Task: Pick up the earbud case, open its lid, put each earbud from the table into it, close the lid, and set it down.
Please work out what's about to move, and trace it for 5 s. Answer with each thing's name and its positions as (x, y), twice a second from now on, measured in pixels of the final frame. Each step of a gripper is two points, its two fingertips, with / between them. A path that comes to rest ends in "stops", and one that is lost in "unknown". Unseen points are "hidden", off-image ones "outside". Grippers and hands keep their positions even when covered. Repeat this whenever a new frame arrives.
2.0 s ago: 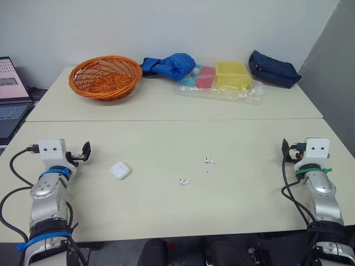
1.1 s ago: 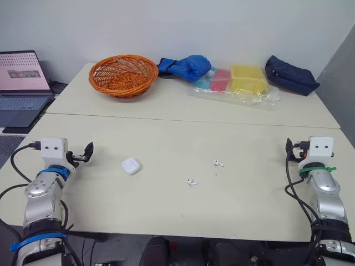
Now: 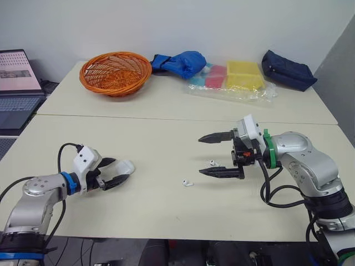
white earbud case: (126, 168) (128, 166) (144, 147) (171, 121) (183, 123) (189, 125) (190, 127) (191, 130) (191, 132) stops
left gripper: (116, 160)/(130, 175) (121, 162)/(133, 176) (139, 141)/(148, 156) (168, 111)/(172, 132) (181, 112)/(182, 135) (187, 112)/(186, 136) (187, 110)/(185, 136) (188, 108)/(185, 136) (191, 116)/(187, 137) (192, 123)/(190, 138) (189, 127)/(189, 137)
right gripper: (199, 171)/(198, 140) (199, 167)/(197, 136) (200, 160)/(202, 134) (196, 145)/(203, 127) (183, 136)/(194, 124) (180, 134)/(191, 124) (183, 135)/(192, 126) (186, 136)/(194, 127) (186, 138)/(194, 129) stops

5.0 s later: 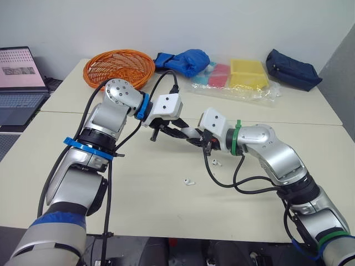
white earbud case: (190, 134) (192, 132) (193, 133) (192, 134) (182, 113) (168, 111) (162, 122) stops
white earbud: (190, 182) (189, 181) (189, 181) (189, 181) (190, 181) (190, 181) (190, 181) (190, 181) (193, 180) (207, 179) (257, 179)
left gripper: (189, 127)/(189, 137) (189, 125)/(190, 136) (188, 129)/(192, 137) (187, 131)/(193, 137) (177, 113)/(185, 118) (164, 113)/(172, 118) (158, 124)/(166, 129) stops
right gripper: (186, 140)/(194, 130) (187, 140)/(194, 125) (190, 135)/(199, 115) (191, 131)/(202, 108) (208, 134)/(218, 114) (212, 154)/(220, 134) (192, 188)/(196, 163) (183, 193)/(187, 169) (185, 188)/(187, 173) (200, 182)/(200, 176) (249, 182)/(250, 176)

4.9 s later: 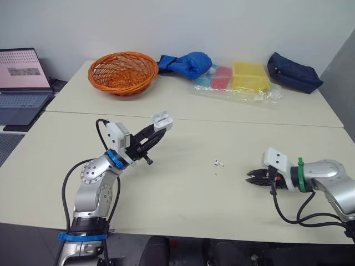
white earbud case: (163, 122) (163, 123) (162, 125) (163, 128) (164, 130) (163, 131) (164, 133) (164, 137) (164, 138) (165, 138) (167, 136)
white earbud: (254, 177) (271, 188) (280, 197) (280, 197) (282, 198) (288, 199) (299, 201) (311, 204) (310, 203) (309, 202) (295, 191)
left gripper: (158, 124)/(166, 129) (159, 125)/(167, 130) (158, 127)/(166, 132) (158, 130)/(167, 135) (159, 132)/(168, 137) (159, 133)/(168, 138) (159, 135)/(168, 140) (160, 138)/(168, 143) (160, 139)/(169, 144) (161, 140)/(169, 145) (162, 137)/(171, 142)
right gripper: (246, 180)/(246, 174) (263, 191)/(264, 185) (270, 199)/(272, 187) (273, 203)/(276, 185) (277, 205)/(279, 187) (282, 204)/(282, 194) (294, 209)/(293, 196) (307, 216)/(305, 196) (306, 212)/(305, 197) (305, 208)/(305, 198) (290, 195)/(291, 188)

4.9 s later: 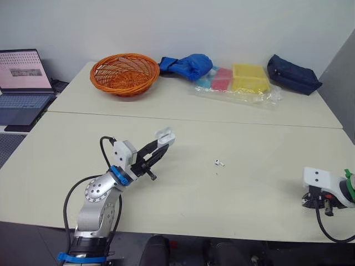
white earbud case: (165, 138) (172, 126) (179, 115) (182, 112) (182, 112) (181, 112) (178, 112) (175, 111) (173, 112) (175, 111) (173, 115)
white earbud: (307, 201) (249, 154) (190, 107) (180, 104) (179, 110) (179, 113) (176, 114) (173, 113) (171, 113) (173, 113) (171, 117)
white earbud: (219, 163) (219, 162) (218, 162) (218, 162) (218, 162) (218, 162) (218, 162) (217, 162) (217, 162) (225, 163) (298, 188)
left gripper: (161, 140)/(169, 145) (168, 128)/(177, 133) (175, 116)/(184, 121) (177, 114)/(186, 120) (178, 115)/(186, 121) (177, 116)/(185, 121) (174, 114)/(182, 119) (171, 113)/(179, 118) (169, 114)/(178, 118) (170, 113)/(179, 118) (169, 117)/(177, 122)
right gripper: (302, 205)/(302, 198) (243, 156)/(246, 150) (184, 108)/(190, 103) (174, 105)/(181, 100) (174, 111)/(181, 106) (171, 114)/(182, 107) (194, 114)/(204, 102) (210, 151)/(216, 140) (211, 165)/(215, 154) (220, 166)/(222, 159) (293, 192)/(293, 185)

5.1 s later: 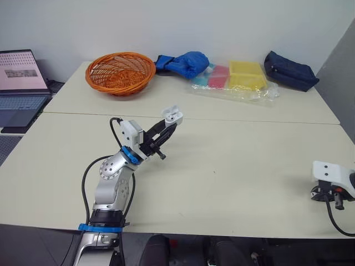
white earbud case: (172, 116) (172, 118) (174, 119) (176, 121) (175, 122) (177, 121) (179, 119) (182, 115) (185, 112) (186, 110) (187, 109)
white earbud: (170, 118) (170, 119) (172, 121) (174, 123) (173, 123) (175, 122) (177, 121) (179, 117) (182, 113) (184, 111) (184, 111)
white earbud: (316, 194) (317, 195) (321, 197) (325, 201) (327, 202) (294, 176) (252, 142) (221, 120) (194, 102) stops
left gripper: (169, 119)/(177, 124) (168, 120)/(177, 125) (170, 122)/(179, 126) (172, 123)/(180, 128) (172, 124)/(180, 129) (173, 123)/(181, 128) (174, 122)/(183, 126) (177, 118)/(186, 122) (180, 113)/(190, 118) stops
right gripper: (311, 198)/(311, 192) (313, 199)/(313, 193) (315, 204)/(315, 193) (318, 208)/(318, 195) (321, 210)/(322, 197) (289, 182)/(291, 171) (248, 146)/(250, 138) (217, 122)/(221, 116) (188, 101)/(193, 96) stops

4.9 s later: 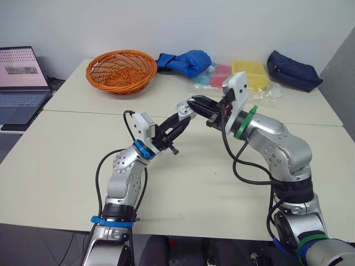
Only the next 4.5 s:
white earbud case: (186, 109) (188, 108) (194, 111) (198, 116) (197, 125) (192, 137) (188, 149) (187, 154) (178, 155) (187, 155)
white earbud: (184, 111) (186, 110) (191, 113) (196, 117) hidden hidden hidden hidden hidden hidden
white earbud: (192, 102) (193, 105) (199, 110) (203, 114) hidden hidden hidden hidden hidden hidden
left gripper: (182, 112)/(191, 117) (184, 110)/(193, 116) (188, 113)/(198, 119) (192, 117)/(201, 124) (191, 125)/(199, 131) (187, 137)/(194, 141) (184, 148)/(189, 151) (184, 151)/(189, 154) (169, 146)/(175, 148) (123, 132)/(138, 147)
right gripper: (186, 101)/(192, 96) (193, 92)/(201, 87) (207, 96)/(213, 92) (199, 99)/(202, 96) (194, 110)/(198, 103) (203, 131)/(208, 115) (212, 151)/(217, 127) (210, 175)/(214, 149) (210, 170)/(215, 144) (223, 165)/(227, 140)

